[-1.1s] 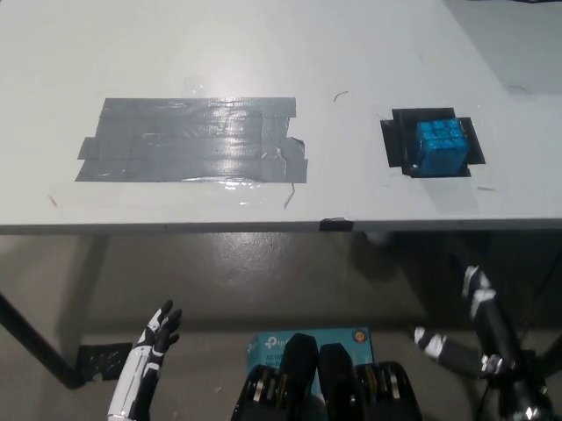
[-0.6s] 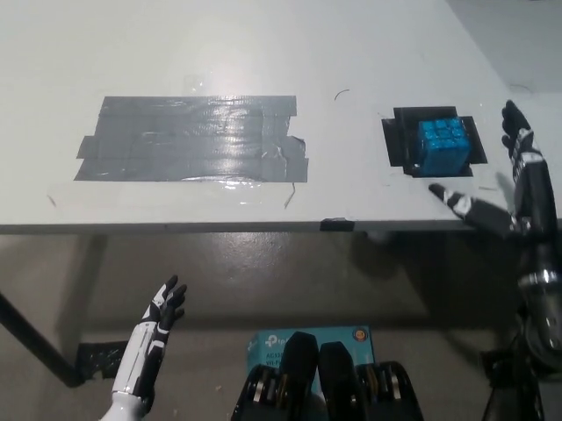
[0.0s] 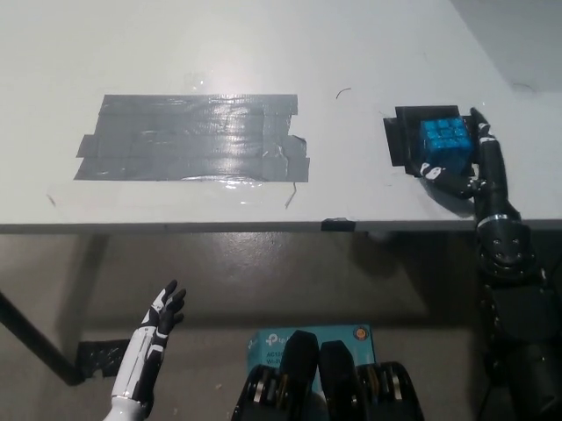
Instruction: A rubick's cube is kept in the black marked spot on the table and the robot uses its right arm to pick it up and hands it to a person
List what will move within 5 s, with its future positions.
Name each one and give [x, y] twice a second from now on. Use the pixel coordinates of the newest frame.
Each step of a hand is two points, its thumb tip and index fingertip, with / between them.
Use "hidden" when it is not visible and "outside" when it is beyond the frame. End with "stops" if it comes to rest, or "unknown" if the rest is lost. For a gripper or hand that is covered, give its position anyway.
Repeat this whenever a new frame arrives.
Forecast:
blue Rubik's cube: [443, 146] [438, 143] [432, 138] [432, 132] [438, 128] [452, 118] [471, 70] [449, 20] [397, 3] [367, 19] [360, 37]
left robot hand: [184, 290]/[175, 281] [184, 290]/[175, 280] [185, 287]/[177, 277] [184, 282]/[176, 272] [181, 289]/[175, 266] [181, 296]/[175, 263] [181, 294]/[176, 260] [181, 289]/[177, 256] [182, 286]/[178, 253] [184, 282]/[180, 249] [189, 280]/[183, 246]
right robot hand: [414, 165]/[472, 109] [404, 161]/[456, 103] [403, 152]/[447, 98] [407, 133]/[444, 95] [416, 125]/[446, 97] [430, 117]/[471, 80] [447, 70]/[510, 27] [422, 20]/[492, 0] [364, 2]/[423, 0] [338, 26]/[383, 0] [338, 56]/[376, 1]
human hand: outside outside outside outside outside outside [306, 38]/[334, 96] [314, 45]/[343, 102] [323, 34]/[354, 90] [329, 31]/[350, 78] [332, 39]/[342, 77]

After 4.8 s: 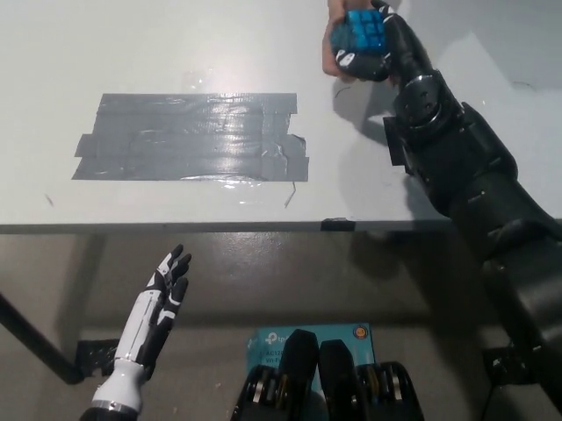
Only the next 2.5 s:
left robot hand: [184, 279]/[181, 246] [197, 282]/[186, 247] [205, 287]/[187, 252] [204, 284]/[187, 251] [203, 281]/[187, 248] [204, 278]/[188, 245]
right robot hand: [337, 53]/[373, 1] [338, 60]/[381, 1] [340, 118]/[384, 49] [390, 196]/[449, 111] [416, 259]/[475, 170] [409, 282]/[458, 203]

